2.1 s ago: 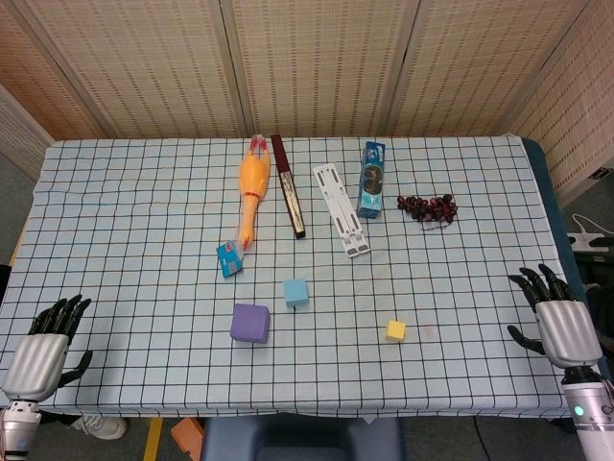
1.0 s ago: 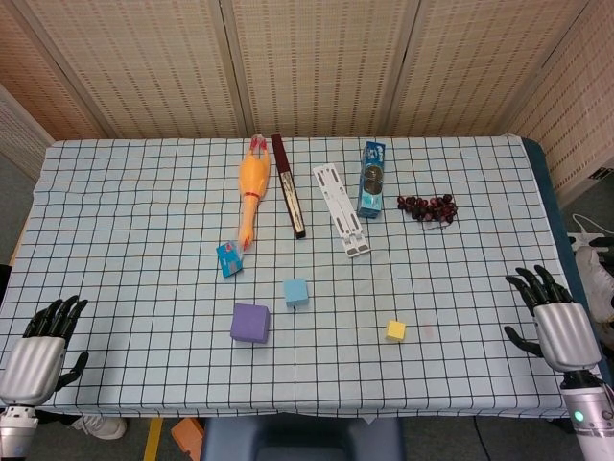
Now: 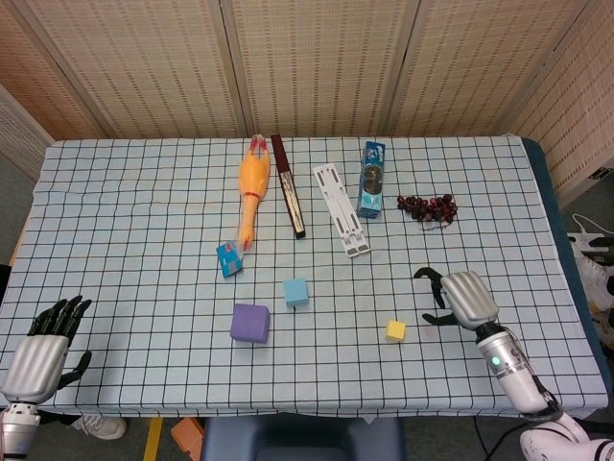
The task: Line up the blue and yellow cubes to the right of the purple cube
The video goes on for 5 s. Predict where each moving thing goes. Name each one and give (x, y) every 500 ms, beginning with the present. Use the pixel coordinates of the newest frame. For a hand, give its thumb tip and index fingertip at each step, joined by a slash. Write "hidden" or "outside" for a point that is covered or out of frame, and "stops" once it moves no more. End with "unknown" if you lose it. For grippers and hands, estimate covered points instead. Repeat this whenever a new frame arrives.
right robot hand: (424, 316)/(414, 277) (385, 314)/(376, 275) (359, 312)/(352, 278) (337, 312)/(331, 282) (327, 311)/(322, 283) (319, 308)/(316, 284) (313, 309)/(312, 289) (308, 309)/(312, 293) (307, 308)/(312, 291) (303, 306)/(298, 275) (299, 306)/(295, 276)

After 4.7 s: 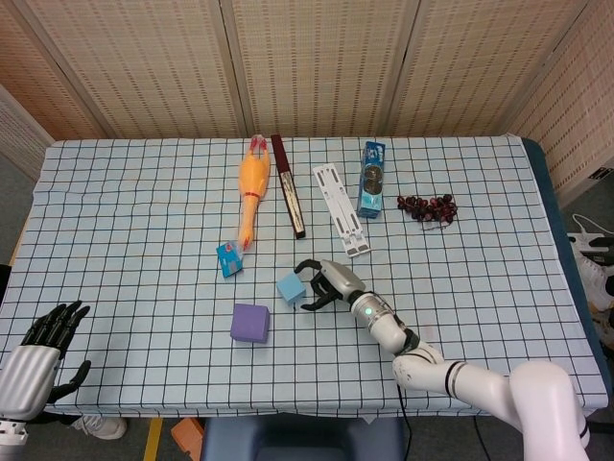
light blue cube: (291, 289) (292, 294) (293, 298) (296, 308) (289, 317) (283, 321) (279, 324) stops
left robot hand: (89, 362)/(89, 307) (89, 363)/(90, 308) (91, 364)/(93, 309) (94, 368)/(96, 313) (92, 369)/(94, 314) (93, 369)/(94, 314) (93, 369)/(94, 314) (94, 370)/(95, 315) (96, 371)/(98, 316) stops
right robot hand: (301, 306)/(296, 272) (297, 305)/(295, 279) (297, 308)/(296, 282) (300, 320)/(299, 294) (295, 327)/(294, 302) (289, 331)/(288, 305) (285, 334)/(284, 308) (286, 336)/(281, 305) (295, 327)/(288, 302) (304, 316)/(296, 308) (305, 316)/(292, 317)

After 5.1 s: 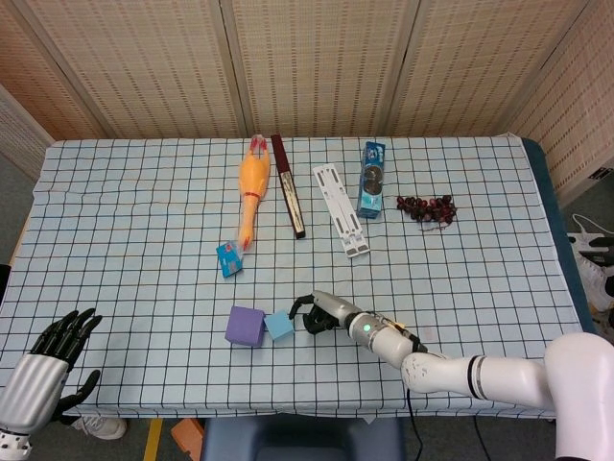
right robot hand: (304, 317)/(291, 318) (301, 321)/(288, 322) (299, 325)/(285, 327) (296, 327)/(281, 328) (324, 321)/(313, 294) (397, 349)/(379, 304) (407, 348)/(394, 313) (401, 346)/(392, 315) (399, 345)/(393, 319) stops

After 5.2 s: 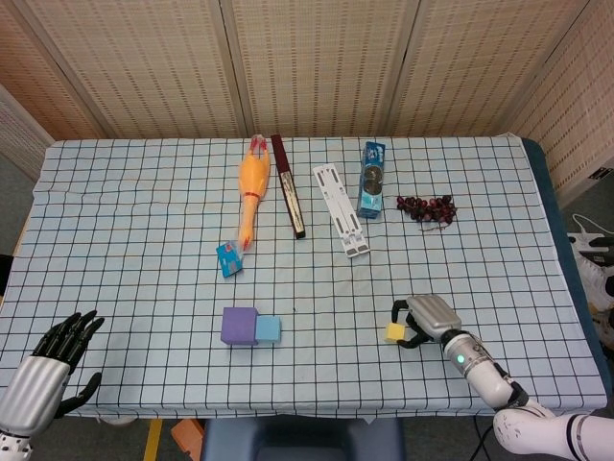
yellow cube: (395, 332) (382, 330) (344, 327) (324, 328) (310, 331) (304, 332) stops
right robot hand: (398, 342)/(394, 323) (386, 339)/(382, 320) (349, 334)/(344, 316) (329, 335)/(324, 317) (315, 336)/(310, 318) (307, 338)/(303, 321) (304, 337)/(301, 322) (310, 333)/(301, 311) (317, 330)/(307, 310) (319, 334)/(313, 326) (318, 346)/(313, 340)

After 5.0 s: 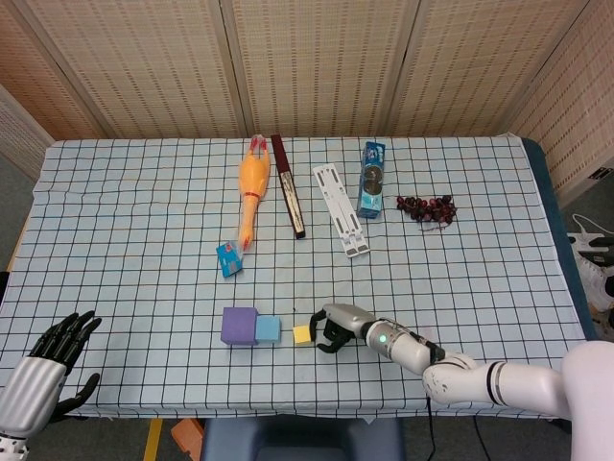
yellow cube: (301, 334) (296, 335) (296, 336) (295, 336) (293, 335) (290, 334) (288, 333) stops
right robot hand: (318, 346)/(313, 340) (313, 349)/(307, 342) (313, 350)/(307, 344) (313, 354)/(306, 348) (310, 357)/(303, 350) (309, 355)/(299, 345) (307, 353)/(297, 342) (306, 353)/(296, 342) (334, 341)/(325, 328) (401, 308)/(397, 290) (494, 327)/(494, 294)

